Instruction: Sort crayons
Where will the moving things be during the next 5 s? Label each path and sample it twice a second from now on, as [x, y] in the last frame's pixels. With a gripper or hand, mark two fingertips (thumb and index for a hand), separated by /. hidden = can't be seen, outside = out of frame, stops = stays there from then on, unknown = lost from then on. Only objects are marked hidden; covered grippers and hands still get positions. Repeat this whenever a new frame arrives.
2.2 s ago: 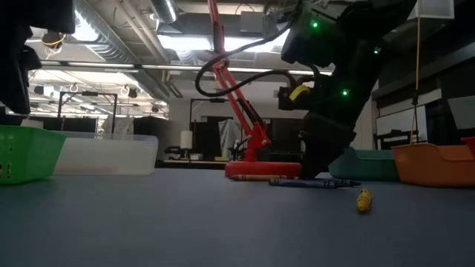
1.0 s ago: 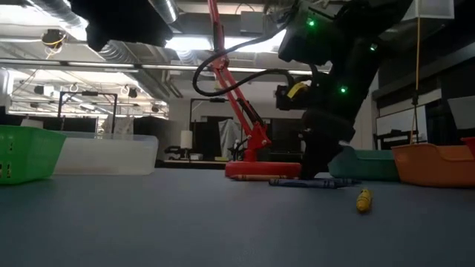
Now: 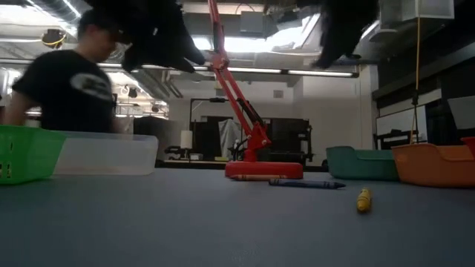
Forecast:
blue crayon: [307, 183] [307, 183] [307, 183] [307, 183] [307, 183] [307, 183] [309, 181] [315, 176] [356, 130] [393, 85] [404, 83]
robot's left gripper: [196, 70]/[203, 63] [266, 54]/[272, 39] [285, 106]/[289, 98] [281, 162]/[283, 162] [278, 166]/[279, 167] [301, 173]/[303, 174] [303, 191]/[305, 193] [309, 187]/[309, 187] [361, 129]/[362, 129] [400, 74]/[401, 73] [402, 72]/[403, 71]
robot's right gripper: [320, 65]/[320, 66] [469, 38]/[466, 40] outside outside outside outside outside outside [416, 63]/[405, 74] [417, 71]/[406, 83] [422, 78]/[416, 83]

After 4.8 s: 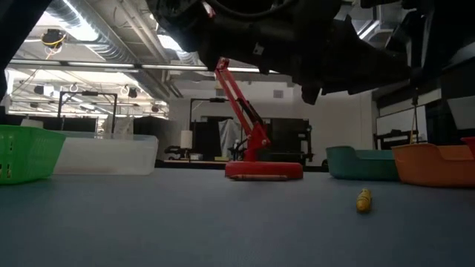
blue crayon: [402, 83] [406, 84] [416, 80] hidden hidden hidden hidden hidden hidden hidden hidden
robot's left gripper: [402, 72]/[403, 71] [401, 73]/[402, 72] [409, 67]/[421, 53] [436, 43]/[463, 15] [388, 88]/[414, 73] [349, 153]/[373, 148] [346, 164]/[370, 160] [349, 159]/[373, 153] [350, 161]/[374, 154] [355, 164]/[383, 157] [345, 172]/[371, 168]
robot's right gripper: [424, 76]/[413, 85] [425, 79]/[424, 80] [447, 78]/[445, 80] outside outside outside outside stops

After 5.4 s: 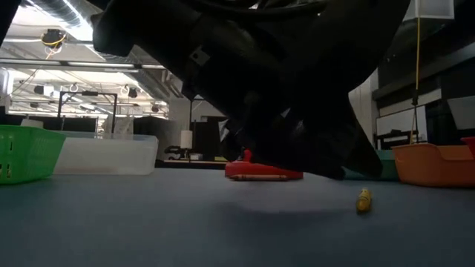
yellow crayon: [364, 200] [367, 200] [370, 197] [368, 192] [365, 145] [359, 98] [358, 105] [362, 105] hidden hidden [102, 28]
robot's left gripper: [347, 172]/[375, 166] [346, 202]/[375, 200] [334, 195]/[347, 197] [348, 199]/[349, 199] [378, 122]/[378, 122] [354, 96]/[354, 96] [353, 101]/[353, 101] [355, 101]/[355, 101] [309, 53]/[309, 53] outside outside
robot's right gripper: outside outside outside outside outside outside outside outside [458, 16]/[450, 21] [370, 28]/[366, 31] [305, 28]/[305, 33]

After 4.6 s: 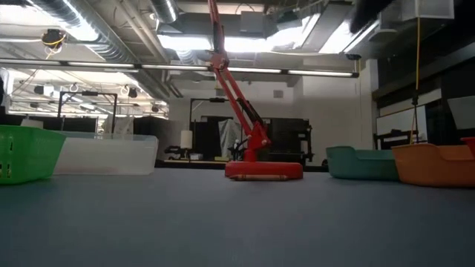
yellow crayon: hidden [102, 28] [50, 80] hidden hidden hidden hidden hidden hidden hidden hidden
robot's left gripper: outside outside [30, 68]/[29, 68] [2, 115]/[0, 114] outside [2, 128]/outside [5, 126]/outside [13, 126]/[5, 120] [19, 124]/[12, 117] [21, 124]/[14, 117] [31, 120]/[25, 113]
robot's right gripper: [358, 28]/[355, 31] [299, 30]/[299, 34] [267, 61]/[269, 65] [251, 104]/[252, 105] [254, 150]/[254, 149] [254, 169]/[254, 167] [253, 168]/[252, 166] [224, 147]/[225, 146] [234, 160]/[234, 158] [250, 179]/[250, 176] [254, 181]/[253, 179]

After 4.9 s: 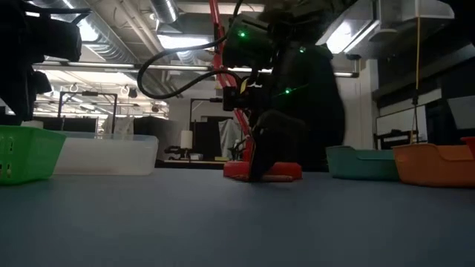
orange crayon: [263, 178] [267, 179] [275, 169] [285, 156] [330, 115] [375, 75] [432, 130] hidden hidden hidden hidden
onlooker's hand: outside outside outside [218, 131]/[217, 139] [223, 131]/[222, 139] stops
robot's left gripper: [28, 121]/[22, 114] [57, 110]/[54, 101] [121, 46]/[117, 35] [135, 0]/outside [128, 32]/[128, 32] [128, 57]/[128, 57] [129, 58]/[129, 58] [128, 65]/[128, 65] [128, 65]/[128, 65] [128, 65]/[128, 65] [126, 54]/[126, 54]
robot's right gripper: [253, 181]/[252, 178] [257, 182]/[257, 181] [258, 183]/[258, 183] [265, 152]/[264, 153] [306, 81]/[305, 82] [370, 76]/[369, 77] [435, 135]/[434, 135] [456, 155]/[450, 153] [428, 138]/[421, 138] [296, 77]/[295, 83] [252, 118]/[252, 120]

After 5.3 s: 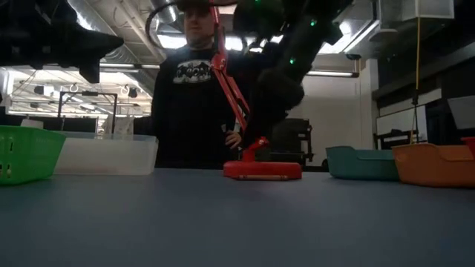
orange crayon: [260, 177] [260, 177] [260, 178] [260, 178] [260, 178] [260, 178] [260, 178] [260, 178] [258, 178] [256, 174] [254, 157]
robot's left gripper: [123, 41]/[123, 41] [120, 34]/[120, 34] [120, 34]/[120, 34] [120, 34]/[120, 34] [117, 30]/[117, 30] stops
robot's right gripper: [242, 143]/[243, 142] [242, 179]/[243, 175] [227, 161]/[229, 157] [233, 165]/[235, 161] [245, 171]/[245, 167] [264, 179]/[264, 175] [271, 182]/[270, 178] [283, 182]/[281, 179] [282, 181]/[281, 181] [282, 181]/[282, 181] [281, 150]/[281, 150]

